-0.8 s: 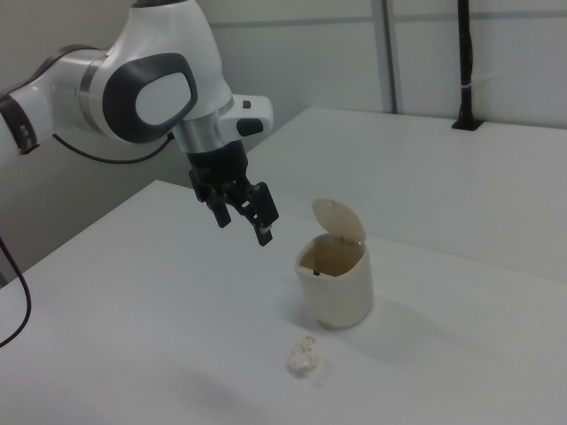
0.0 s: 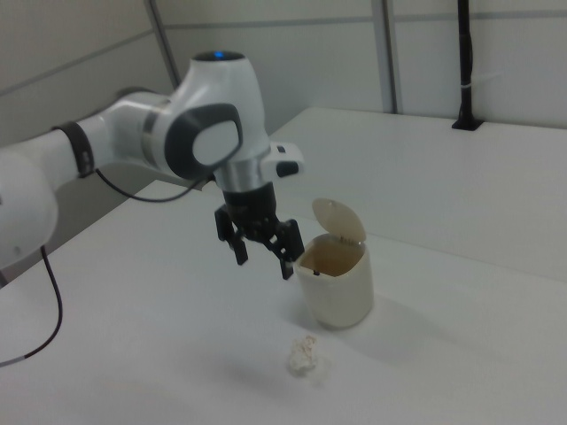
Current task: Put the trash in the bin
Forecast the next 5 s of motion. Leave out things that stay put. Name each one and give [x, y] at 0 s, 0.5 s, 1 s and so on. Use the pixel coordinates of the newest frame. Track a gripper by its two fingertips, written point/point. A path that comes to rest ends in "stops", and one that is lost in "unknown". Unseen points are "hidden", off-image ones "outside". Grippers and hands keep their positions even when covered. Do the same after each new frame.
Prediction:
crumpled white paper: [303, 355] [303, 355] [303, 352] [305, 345] [306, 338] hidden hidden hidden hidden hidden hidden
gripper: [287, 275]/[246, 263] [310, 323]/[269, 313] [325, 349]/[284, 340] [327, 362]/[290, 355] [320, 350]/[299, 346] [316, 284]/[293, 280] [340, 252]/[317, 248] [354, 252]/[323, 244] [343, 269]/[305, 259] [303, 261]/[263, 250] [295, 244]/[254, 231]

